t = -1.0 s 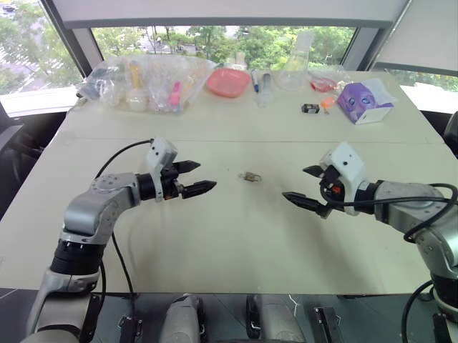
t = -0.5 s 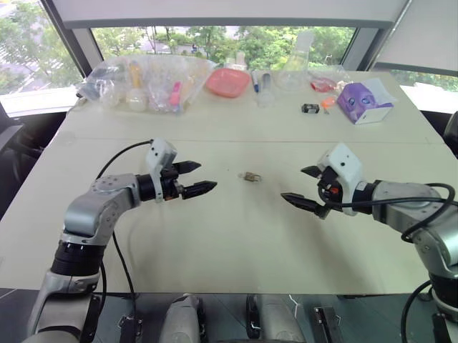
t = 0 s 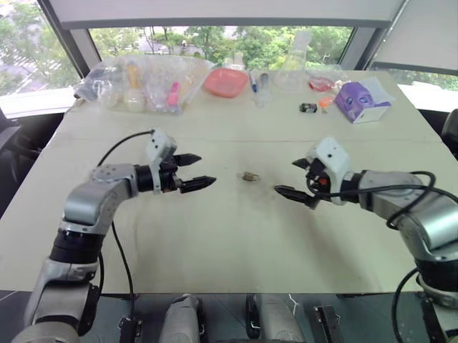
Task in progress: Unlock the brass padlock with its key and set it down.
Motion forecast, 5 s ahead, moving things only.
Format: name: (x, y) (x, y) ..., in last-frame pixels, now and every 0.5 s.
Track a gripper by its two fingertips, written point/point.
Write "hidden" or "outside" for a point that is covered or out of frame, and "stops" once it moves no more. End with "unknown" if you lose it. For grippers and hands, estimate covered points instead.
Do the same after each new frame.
brass padlock: (252, 177) (252, 177) (252, 177) (249, 162) (247, 143) (246, 144) (247, 144) (243, 145) (241, 134) stops
small silver key: (241, 175) (241, 175) (241, 175) (239, 160) (236, 141) (236, 141) (237, 141) (234, 145) hidden hidden hidden
left gripper: (202, 158)/(217, 179) (194, 162)/(202, 190) (192, 166)/(203, 191) (210, 150)/(219, 167) (231, 131)/(236, 136) (237, 138)/(238, 140) (239, 140)/(239, 142) (237, 142)/(237, 146) (239, 131)/(240, 138) stops
right gripper: (291, 163)/(273, 187) (256, 161)/(243, 179) (250, 168)/(243, 183) (245, 156)/(241, 163) (243, 136)/(240, 145) (242, 135)/(239, 145) (243, 135)/(240, 146) (240, 136)/(238, 148) (238, 128)/(237, 141) (241, 126)/(238, 142) (257, 114)/(244, 137)

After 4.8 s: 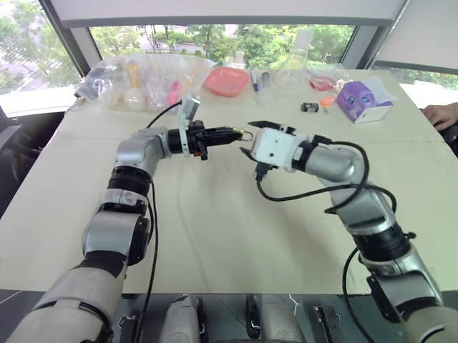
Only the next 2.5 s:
brass padlock: (243, 134) (243, 131) (241, 135) (243, 142) (249, 166) (255, 187)
left gripper: (242, 131)/(242, 136) (243, 129)/(243, 134) (243, 131)/(243, 136) (244, 136)/(244, 141) (253, 160)/(252, 165) (266, 180)/(253, 185)
right gripper: (248, 123)/(240, 148) (270, 101)/(250, 121) (263, 119)/(247, 137) (267, 131)/(251, 146) (283, 159)/(269, 177) (296, 182)/(282, 202)

